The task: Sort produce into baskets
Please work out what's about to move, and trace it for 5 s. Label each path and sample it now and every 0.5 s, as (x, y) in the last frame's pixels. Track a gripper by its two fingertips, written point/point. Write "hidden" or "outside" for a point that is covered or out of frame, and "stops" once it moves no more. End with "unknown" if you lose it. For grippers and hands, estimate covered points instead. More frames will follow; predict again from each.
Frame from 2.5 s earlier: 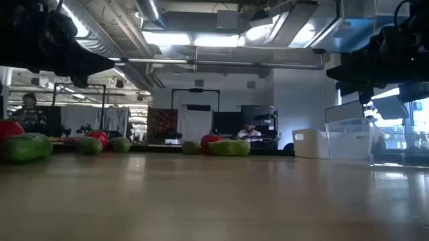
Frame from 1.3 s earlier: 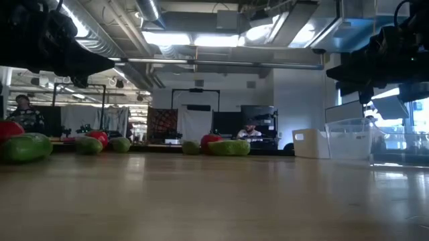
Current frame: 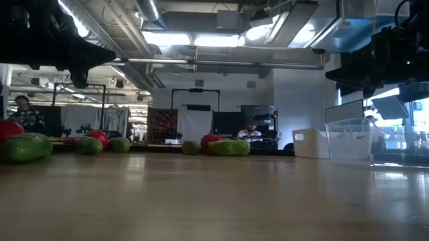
robot's left gripper: (116, 55)/(116, 55) (119, 33)/(119, 32) (143, 32)/(143, 32) (171, 38)/(171, 37) (180, 50)/(186, 48) (191, 71)/(201, 66) (187, 83)/(195, 82) (189, 105)/(195, 107) (195, 119)/(197, 121) (193, 137)/(195, 140) (191, 147)/(192, 149)

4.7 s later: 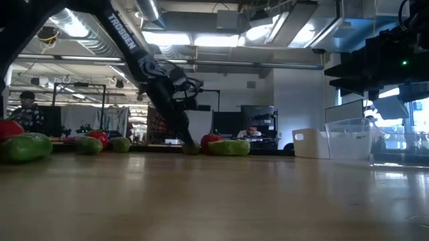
small green cucumber: (191, 148) (192, 148) (197, 139) (214, 101) (239, 71) (252, 51) (252, 52) (252, 52) (253, 52) (261, 59) (274, 73)
robot's left gripper: (192, 143)/(194, 146) (191, 147)/(192, 149) (197, 138)/(199, 139) (214, 100)/(215, 101) (243, 67)/(245, 69) (250, 49)/(254, 51) (249, 52)/(253, 54) (247, 54)/(251, 57) (250, 50)/(255, 51) (250, 51)/(255, 52) (241, 64)/(248, 65)
robot's right gripper: (325, 76)/(329, 86) (325, 76)/(329, 86) (325, 70)/(327, 81) (326, 57)/(325, 73) (323, 58)/(322, 77) (309, 54)/(308, 74) (278, 44)/(276, 64) (252, 43)/(253, 63) (252, 44)/(254, 63) (251, 50)/(252, 58) (256, 47)/(257, 54)

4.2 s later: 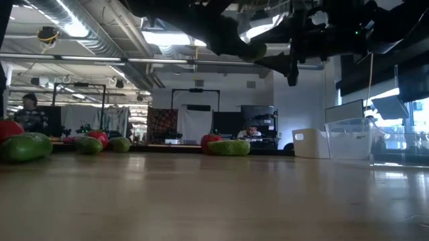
small green cucumber: (253, 52) (266, 65) (280, 78) (302, 100) (309, 111) (310, 119) (311, 134) (312, 142) hidden hidden hidden
robot's left gripper: (251, 50)/(255, 52) (249, 52)/(255, 54) (238, 71)/(245, 71) (235, 77)/(243, 76) stops
robot's right gripper: (251, 45)/(252, 63) (251, 50)/(252, 58) (267, 63)/(270, 68) (303, 103)/(308, 103) (307, 111)/(312, 112) (306, 122)/(311, 122) (308, 138)/(313, 138) (308, 144)/(313, 144) (306, 144)/(315, 143) (305, 121)/(315, 122) (287, 88)/(294, 93)

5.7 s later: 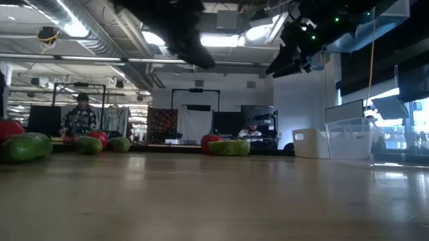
large green cucumber: (229, 148) (229, 148) (229, 148) (229, 148) (227, 148) (226, 148) (224, 148) (222, 148) (221, 148) (216, 147) (217, 138)
robot's left gripper: (208, 67)/(213, 65) (177, 75)/(182, 72) stops
robot's right gripper: (267, 73)/(272, 78) (252, 82)/(257, 87) (235, 106)/(243, 108) (233, 130)/(238, 127) (236, 144)/(241, 138) (236, 150)/(240, 144) (238, 154)/(239, 150) (233, 141)/(233, 136) (226, 145)/(223, 139) (228, 155)/(226, 150) (229, 150)/(229, 147)

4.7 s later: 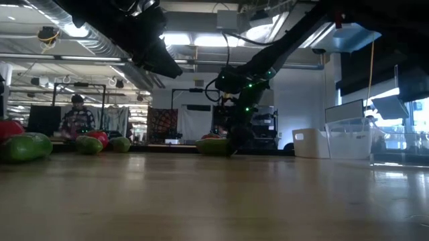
large green cucumber: (216, 147) (219, 131) (234, 110) (258, 84) (289, 52) (325, 54) (357, 70) (371, 106) (376, 128) (376, 141) (378, 151)
red tomato: (212, 144) (221, 144) (227, 143) (212, 144) (216, 144) (218, 144) (217, 144) stops
robot's right gripper: (228, 155)/(227, 150) (228, 137)/(228, 134) (245, 114)/(244, 113) (272, 86)/(271, 88) (304, 52)/(301, 56) (336, 33)/(333, 38) (385, 77)/(380, 78) (402, 126)/(395, 121) (397, 134)/(392, 128) (383, 136)/(383, 130) (377, 129)/(376, 124)

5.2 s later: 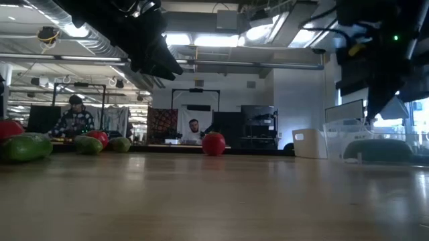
red tomato: (214, 144) (213, 144) (213, 144) (212, 144) (212, 144) (212, 144) (212, 144) (214, 140) (217, 128) (223, 110) (253, 77)
robot's left gripper: (175, 78)/(182, 73) (175, 78)/(182, 73) (175, 79)/(183, 72) (175, 79)/(182, 72) (175, 79)/(182, 73) (176, 86)/(184, 81) (176, 89)/(184, 84) (176, 89)/(184, 84) (174, 91)/(181, 87) stops
robot's right gripper: (369, 115)/(370, 111) (321, 86)/(324, 85) (267, 68)/(273, 69) (232, 84)/(243, 88) (219, 107)/(233, 110) (208, 121)/(222, 124) (205, 137)/(221, 140) (208, 143)/(222, 145) (211, 137)/(219, 138) (221, 105)/(227, 107) (253, 71)/(255, 76)

